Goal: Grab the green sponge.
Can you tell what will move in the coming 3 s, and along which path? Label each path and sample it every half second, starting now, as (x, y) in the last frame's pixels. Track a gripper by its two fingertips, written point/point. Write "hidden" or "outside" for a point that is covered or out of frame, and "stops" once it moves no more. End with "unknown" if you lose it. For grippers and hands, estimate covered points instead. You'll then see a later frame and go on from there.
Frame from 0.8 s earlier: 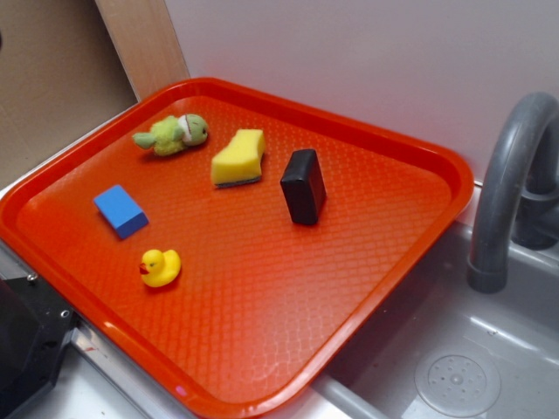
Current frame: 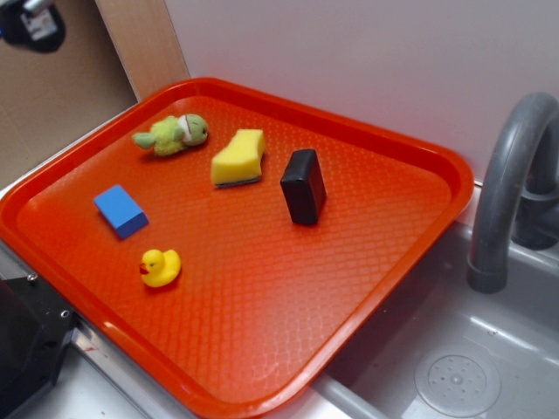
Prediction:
yellow sponge with green pad: (238, 159) (238, 159) (238, 159) (238, 159) (229, 142) (218, 121) (206, 100)
robot's right gripper: outside/(44, 41) (37, 14)/(104, 11) (121, 61)/(191, 52) (182, 107)/(242, 107) (217, 134)/(274, 136) (241, 156)/(283, 160) (221, 106)/(250, 110)

